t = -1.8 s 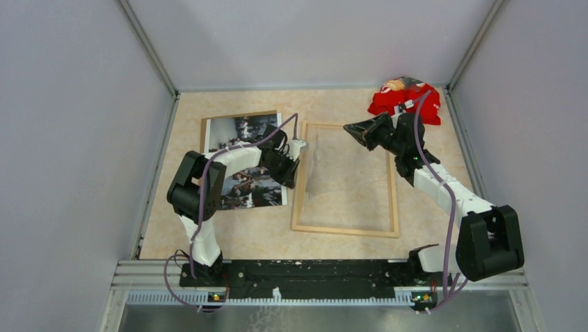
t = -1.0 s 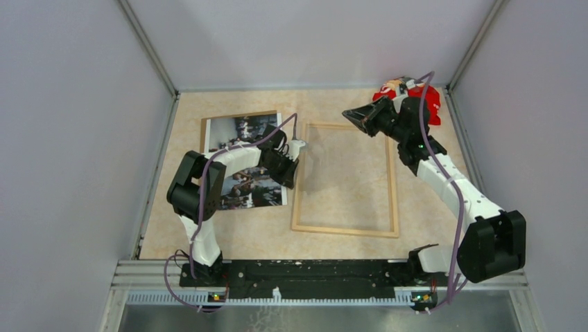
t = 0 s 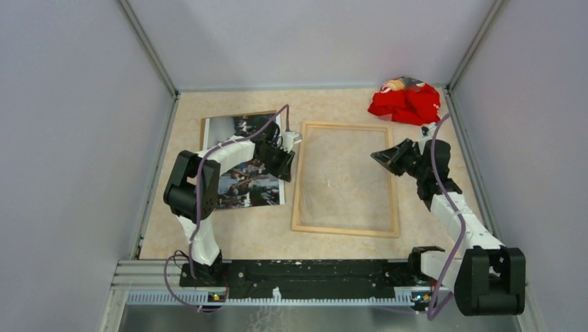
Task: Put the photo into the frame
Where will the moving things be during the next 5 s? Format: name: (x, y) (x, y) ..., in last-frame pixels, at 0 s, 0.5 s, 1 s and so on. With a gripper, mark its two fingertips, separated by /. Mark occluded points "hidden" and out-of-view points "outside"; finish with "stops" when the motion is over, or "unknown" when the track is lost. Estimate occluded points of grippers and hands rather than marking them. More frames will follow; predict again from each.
robot's right gripper: (372, 154)/(372, 154) (371, 156)/(371, 156) (369, 151)/(369, 151) (368, 154)/(368, 154) (365, 158)/(370, 162) (364, 150)/(366, 151) (362, 146)/(362, 146) stops

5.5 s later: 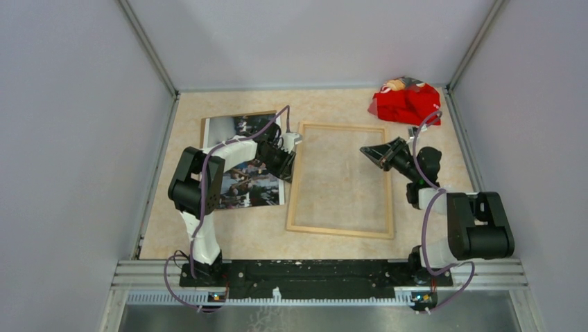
robot's right gripper: (361, 147)/(361, 148) (355, 143)/(356, 143) (349, 138)/(349, 138) (352, 139)/(353, 140) (358, 143)/(358, 144) (361, 144)/(362, 144) (363, 145)/(364, 145) (365, 147)/(367, 148) (367, 149)/(369, 151) (366, 152)/(370, 155) (372, 156)/(377, 159)

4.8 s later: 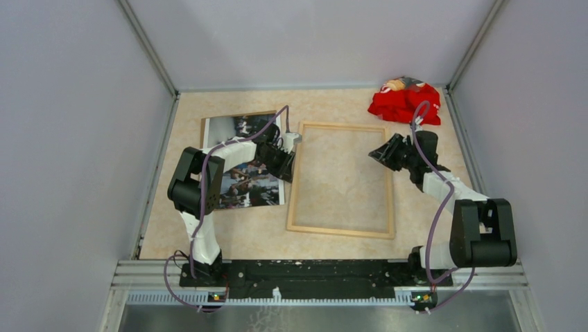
robot's left gripper: (289, 179)/(292, 181) (289, 179)/(292, 181) (289, 179)/(292, 181) (289, 179)/(292, 181) (289, 179)/(292, 181) (290, 179)/(292, 181) (290, 179)/(292, 181) (290, 179)/(292, 181) (276, 163)/(284, 167) (200, 144)/(214, 146) (188, 154)/(201, 155)
robot's right gripper: (371, 154)/(375, 157) (372, 157)/(377, 161) (373, 162)/(382, 168) (374, 164)/(384, 170) (375, 162)/(391, 172) (376, 164)/(392, 173) (381, 171)/(388, 174) (382, 195)/(385, 196) (353, 173)/(364, 176) (279, 140)/(295, 141) (275, 145)/(290, 147)

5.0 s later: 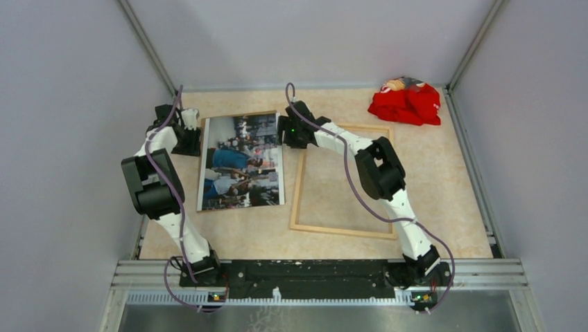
robot's right gripper: (275, 145)/(290, 147) (271, 144)/(285, 147) (266, 146)/(280, 149) (264, 149)/(277, 152) (258, 139)/(268, 146) (257, 131)/(263, 139) (266, 144)/(278, 151) (272, 147)/(286, 152) (270, 145)/(284, 150) (269, 141)/(281, 149) (271, 145)/(278, 151)

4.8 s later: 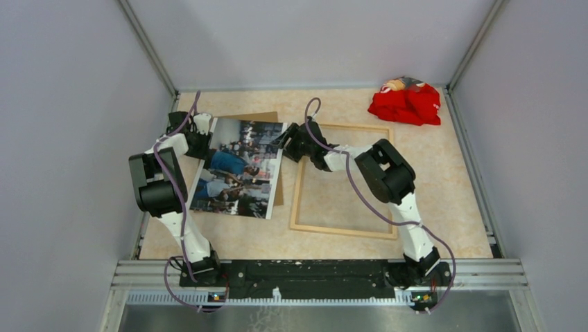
printed photo: (239, 167) (237, 166) (235, 166) (237, 167) (250, 157) (314, 138) (372, 167) (357, 179) (352, 182) stops
robot's left gripper: (199, 154)/(209, 157) (198, 154)/(208, 157) (198, 154)/(208, 157) (199, 155)/(208, 157) (191, 153)/(212, 157) (198, 147)/(219, 153) (206, 153)/(227, 161) stops
robot's right gripper: (270, 144)/(279, 152) (265, 142)/(274, 148) (259, 141)/(265, 145) (262, 150)/(264, 151) (268, 139)/(268, 139) (341, 104)/(341, 104) (358, 130)/(358, 130) (322, 150)/(322, 150) (315, 151)/(315, 151) (332, 156)/(333, 156) (339, 151)/(339, 151)

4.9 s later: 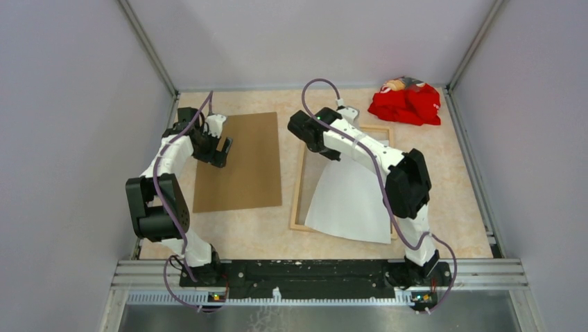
robot's left gripper: (204, 156)/(225, 164) (203, 156)/(225, 164) (203, 156)/(224, 164) (203, 156)/(224, 164) (203, 156)/(224, 164) (203, 156)/(224, 164) (202, 156)/(223, 164) (193, 157)/(215, 164) (158, 161)/(179, 164) (167, 166)/(186, 169) (178, 159)/(196, 163)
robot's right gripper: (340, 152)/(340, 153) (334, 148)/(334, 148) (332, 145)/(333, 145) (335, 145)/(335, 145) (335, 150)/(337, 150) (318, 150)/(343, 152) (309, 151)/(335, 153) (296, 144)/(322, 147) (263, 157)/(286, 159) (262, 153)/(285, 158) (257, 149)/(276, 159)

